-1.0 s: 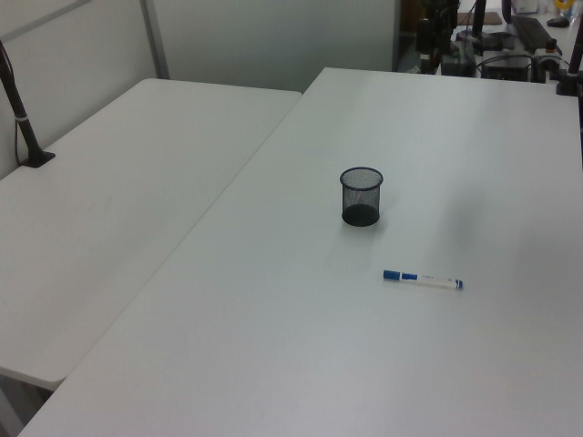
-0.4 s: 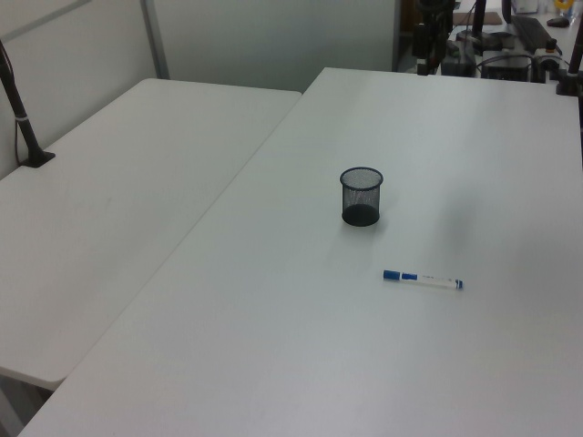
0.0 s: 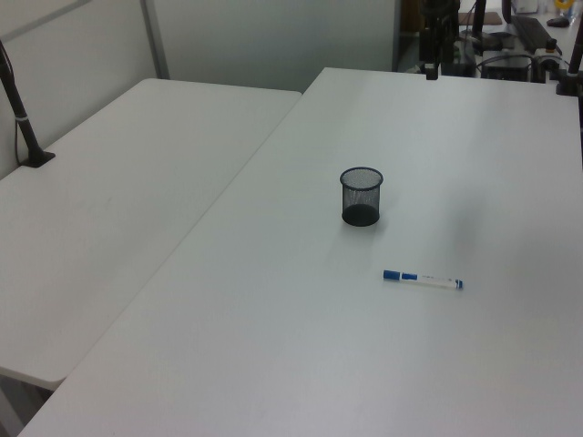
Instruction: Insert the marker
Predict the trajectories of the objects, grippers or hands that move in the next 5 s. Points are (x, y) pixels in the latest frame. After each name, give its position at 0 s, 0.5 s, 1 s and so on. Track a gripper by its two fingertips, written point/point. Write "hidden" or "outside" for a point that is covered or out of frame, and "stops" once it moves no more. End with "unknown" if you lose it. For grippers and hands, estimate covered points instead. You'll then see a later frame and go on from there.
blue and white marker: (423, 280) (423, 280) (423, 280) (423, 280) (423, 280) (423, 280) (423, 280) (422, 279) (419, 265) (409, 225) (394, 171)
gripper: (448, 63)/(433, 79) (444, 70)/(431, 86) (434, 92)/(424, 109) (418, 129)/(415, 149) (396, 179)/(395, 203) (391, 227)/(394, 254) (390, 257)/(391, 278) (392, 276)/(393, 289) (391, 277)/(392, 283) (380, 232)/(380, 238) (368, 159)/(366, 164)

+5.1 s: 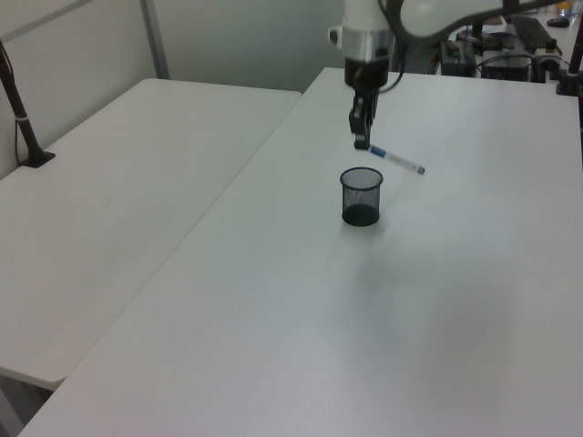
blue and white marker: (390, 157) (372, 127) (366, 129) (366, 136) (361, 150) (349, 169) (351, 179) (358, 189) stops
gripper: (363, 143)/(361, 147) (352, 109)/(348, 112) (348, 111)/(344, 114) (352, 119)/(349, 123) (342, 124)/(338, 127) (334, 145)/(329, 149) (336, 145)/(327, 153) (352, 147)/(339, 158) (412, 107)/(402, 120) (440, 80)/(426, 97) (446, 68)/(431, 84)

